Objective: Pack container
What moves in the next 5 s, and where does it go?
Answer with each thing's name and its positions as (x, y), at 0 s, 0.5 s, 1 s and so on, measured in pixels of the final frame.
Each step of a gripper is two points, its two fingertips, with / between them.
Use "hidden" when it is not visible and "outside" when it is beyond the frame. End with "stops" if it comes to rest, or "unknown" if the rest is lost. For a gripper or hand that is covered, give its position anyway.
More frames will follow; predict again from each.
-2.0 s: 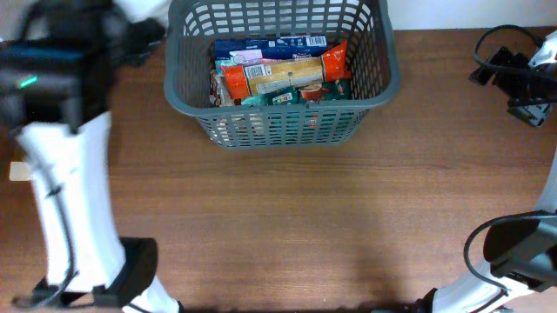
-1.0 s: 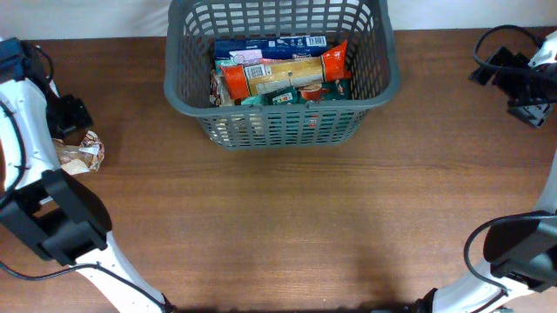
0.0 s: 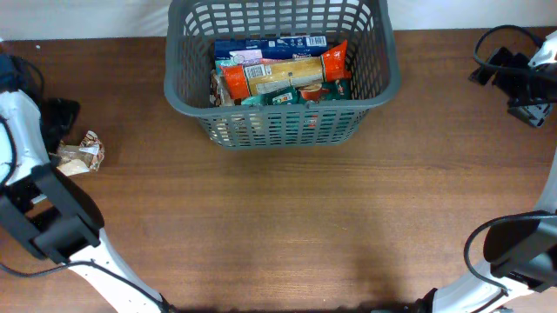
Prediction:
brown and cream pouch: (57, 158) (63, 156) (66, 154) (67, 149) (77, 109) (167, 55) (284, 25) (309, 65) (298, 83) (292, 85) (292, 85)
robot's left gripper: (62, 164)/(77, 127) (68, 182)/(76, 156) (68, 179)/(75, 159) (77, 171)/(78, 169) (100, 132)/(100, 132) outside (253, 18)/(253, 18) (273, 64)/(276, 79) (245, 32)/(271, 75) (59, 15)/(130, 30) (34, 77)/(92, 72)

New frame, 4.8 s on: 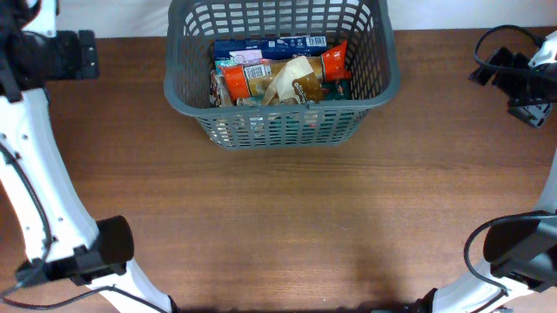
robot's left gripper: (24, 57)/(88, 56) (50, 89)/(104, 85) (50, 89)/(104, 85) (51, 89)/(104, 85) (52, 89)/(105, 85) (51, 89)/(105, 85) (52, 89)/(105, 85) (76, 104)/(128, 102) (102, 131)/(165, 139) (141, 186)/(195, 196) (156, 198)/(203, 206)
robot's right gripper: (472, 77)/(507, 107) (472, 77)/(507, 107) (465, 69)/(506, 97) (446, 146)/(500, 158) (453, 192)/(499, 215) (441, 195)/(483, 217) stops

